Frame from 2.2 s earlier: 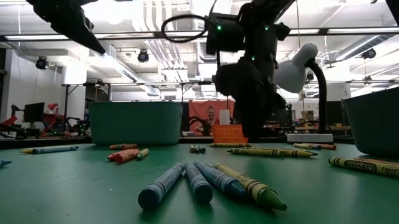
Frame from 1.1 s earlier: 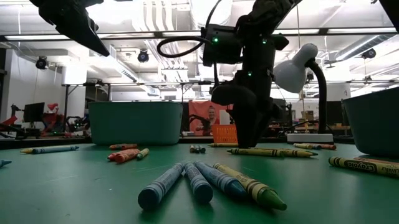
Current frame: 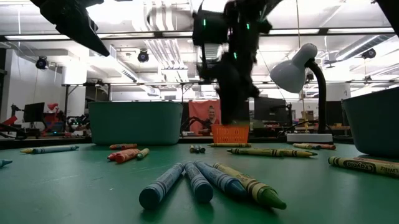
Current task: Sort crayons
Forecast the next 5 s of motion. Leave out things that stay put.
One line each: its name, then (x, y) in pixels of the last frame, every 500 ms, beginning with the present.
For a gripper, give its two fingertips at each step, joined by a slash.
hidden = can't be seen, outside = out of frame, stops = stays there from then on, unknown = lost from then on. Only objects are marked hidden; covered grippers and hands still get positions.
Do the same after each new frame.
green crayon: (244, 123) (224, 99) (229, 112) hidden hidden hidden hidden hidden hidden hidden hidden
robot's left gripper: (107, 55)/(106, 54) (107, 55)/(106, 54) (109, 53)/(109, 52) (109, 53)/(109, 52) (104, 58)/(105, 56) (102, 77)/(104, 75) (89, 94)/(91, 93) (71, 105)/(74, 104) (68, 109)/(72, 109) (63, 119)/(69, 121) (67, 128)/(76, 131)
robot's right gripper: (225, 123)/(225, 123) (213, 93)/(213, 93) (222, 110)/(222, 110) (219, 110)/(223, 111) (205, 87)/(209, 89) (192, 68)/(194, 70) (226, 59)/(226, 61) (228, 52)/(228, 54) (231, 64)/(230, 64) (226, 56)/(226, 57) (222, 50)/(222, 51)

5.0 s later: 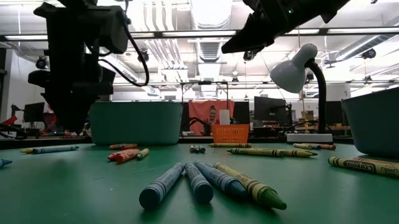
robot's left gripper: (67, 128)/(76, 131) (70, 132)/(79, 136) (68, 133)/(77, 136) (64, 131)/(72, 134) (102, 88)/(107, 87) (104, 57)/(108, 55) (100, 50)/(104, 47) stops
robot's right gripper: (222, 50)/(222, 51) (223, 50)/(222, 51) (224, 53)/(224, 55) (225, 59)/(226, 59) (221, 78)/(222, 79) (229, 109)/(230, 109) (229, 125)/(232, 125) (227, 131)/(230, 131) (228, 138)/(231, 138) (228, 141)/(231, 141) (230, 143)/(230, 142)

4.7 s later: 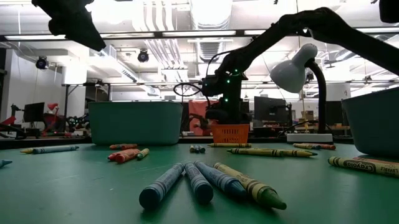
green crayon: hidden hidden hidden (248, 91) (279, 65) hidden hidden hidden hidden hidden hidden
robot's left gripper: (100, 50)/(104, 47) (100, 49)/(104, 47) (100, 49)/(104, 47) (101, 51)/(105, 49) (107, 51)/(110, 48) (110, 51)/(113, 48) (111, 51)/(115, 48) (113, 57)/(116, 55) (123, 56)/(124, 55) (129, 57)/(131, 57) (129, 60)/(130, 61)
robot's right gripper: (229, 142)/(231, 142) (230, 142)/(230, 142) (227, 126)/(227, 126) (242, 84)/(242, 84) (351, 68)/(351, 68) outside outside (305, 44)/(313, 51) (282, 75)/(289, 79) (283, 118)/(289, 118) (301, 127)/(307, 126)

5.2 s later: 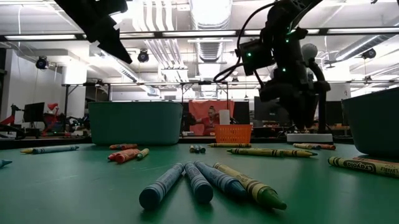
yellow crayon: (303, 146) (303, 146) (303, 146) (291, 146) (278, 146) stops
blue crayon: (310, 146) (310, 146) (310, 146) (305, 146) (307, 146) (306, 146) (305, 146) (305, 146) (305, 146) (302, 146) (279, 133)
robot's right gripper: (303, 129)/(309, 127) (303, 138)/(309, 136) (306, 141)/(312, 139) (298, 144)/(305, 142) (303, 145)/(310, 143) (291, 139)/(298, 138) (298, 142)/(305, 141) (297, 148)/(303, 147) (296, 149)/(302, 148) (297, 148)/(297, 148) (284, 125)/(284, 125)

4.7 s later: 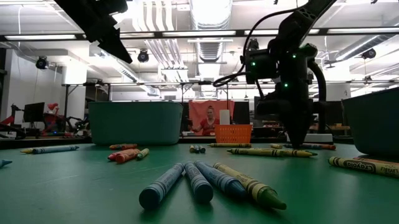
blue crayon: (300, 146) (265, 124) (230, 101) (227, 121) hidden hidden hidden hidden hidden hidden hidden
robot's left gripper: (128, 61)/(130, 62) (126, 58)/(129, 58) (120, 54)/(122, 53) (115, 52)/(117, 51) (115, 52)/(117, 51) (114, 52)/(118, 50) (114, 56)/(118, 48) (110, 77)/(117, 70) (89, 87)/(97, 82) (71, 99)/(80, 97) (53, 121)/(61, 124)
robot's right gripper: (297, 147)/(297, 147) (265, 107)/(265, 107) (230, 99)/(230, 99) (225, 119)/(225, 119) (225, 128)/(227, 128) (221, 108)/(226, 109) (216, 70)/(219, 72) (234, 60)/(235, 62) (229, 53)/(230, 54) stops

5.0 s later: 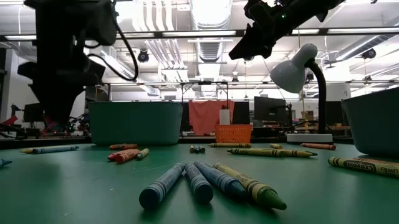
blue crayon: (55, 150) (55, 150) (55, 150) (55, 150) (65, 150) (80, 151) (92, 151) (103, 151) (112, 151) (115, 152) (117, 152)
yellow crayon: (46, 149) (46, 149) (46, 149) (46, 149) (42, 149) (42, 149) (41, 149) (42, 143) (49, 118) hidden hidden
robot's left gripper: (53, 121)/(61, 124) (52, 136)/(59, 137) (58, 139)/(63, 139) (52, 145)/(57, 146) (49, 140)/(54, 141) (52, 138)/(59, 139) (49, 146)/(56, 148) (52, 150)/(52, 150) (69, 101)/(69, 101) outside outside

